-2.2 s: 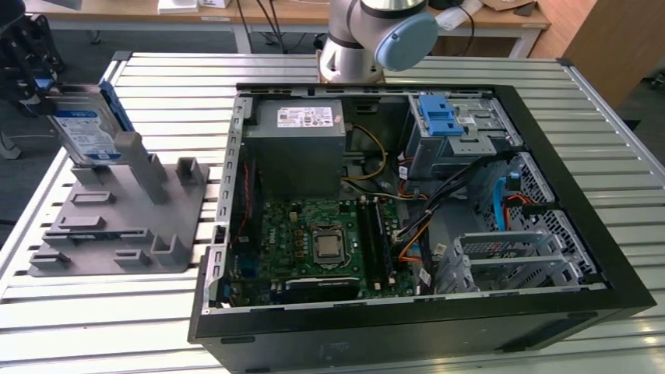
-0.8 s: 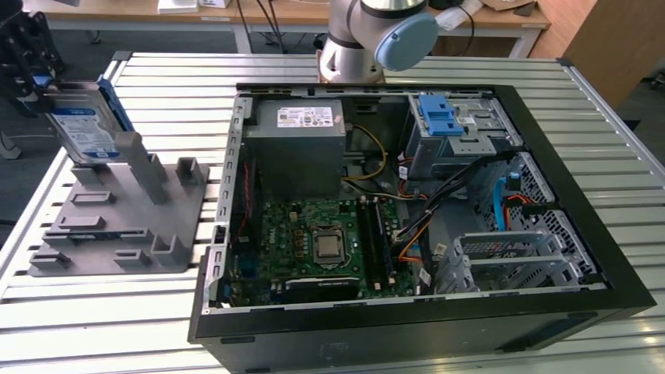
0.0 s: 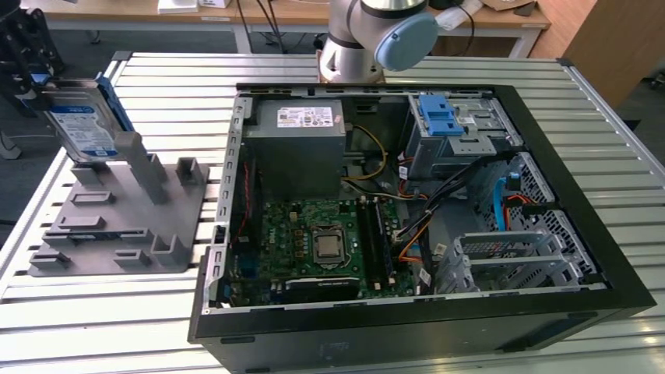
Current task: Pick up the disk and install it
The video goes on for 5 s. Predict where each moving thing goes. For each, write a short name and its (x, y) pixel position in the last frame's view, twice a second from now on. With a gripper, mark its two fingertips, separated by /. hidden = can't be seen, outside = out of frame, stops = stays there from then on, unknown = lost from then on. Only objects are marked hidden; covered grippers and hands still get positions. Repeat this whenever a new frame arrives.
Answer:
gripper: (54, 98)/(45, 110) (54, 97)/(45, 110) (53, 96)/(44, 109) (53, 96)/(44, 109) (52, 94)/(43, 107) (50, 92)/(41, 104) (49, 90)/(39, 103) (48, 89)/(38, 101) stops

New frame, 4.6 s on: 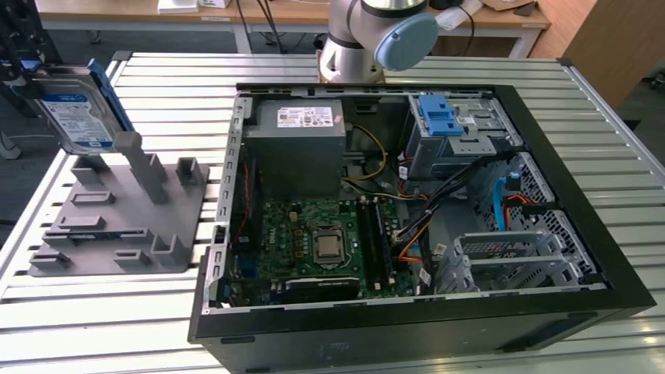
hard disk in blue caddy: (82, 109) (81, 108) (81, 107) (80, 106) (79, 105) (79, 104) (79, 104) (78, 103) (77, 102) (76, 99) (73, 94)
gripper: (46, 86)/(36, 99) (45, 85)/(36, 98) (45, 84)/(35, 97) (43, 82)/(34, 95) (42, 81)/(33, 94) (42, 80)/(32, 93) (41, 80)/(32, 92) (41, 79)/(31, 92) (40, 77)/(30, 90) (38, 75)/(28, 87) (34, 69)/(23, 81)

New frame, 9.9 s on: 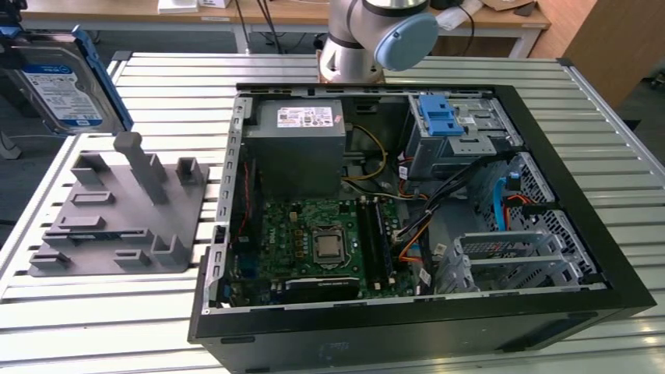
hard disk in blue caddy: (68, 82) (67, 81) (67, 80) (67, 79) (66, 77) (66, 76) (66, 75) (65, 73) (64, 70) (62, 67) (61, 64)
gripper: (28, 57)/(17, 69) (27, 54)/(16, 67) (25, 51)/(14, 64) (25, 51)/(13, 64) (25, 51)/(13, 64) (27, 51)/(16, 64) (28, 51)/(17, 63) (24, 45)/(13, 58) (23, 43)/(11, 55) (21, 40)/(9, 52) (18, 36)/(6, 48)

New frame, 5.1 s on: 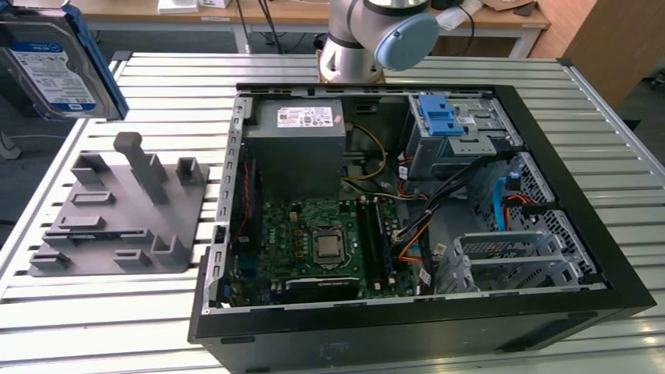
hard disk in blue caddy: (60, 63) (57, 58) (53, 51) (49, 43) (45, 35) (41, 29) (37, 22) (34, 17) (31, 13) (28, 14) (24, 17)
gripper: (17, 35)/(5, 47) (13, 29)/(1, 41) (9, 23)/outside (1, 11)/outside outside outside outside outside outside outside outside

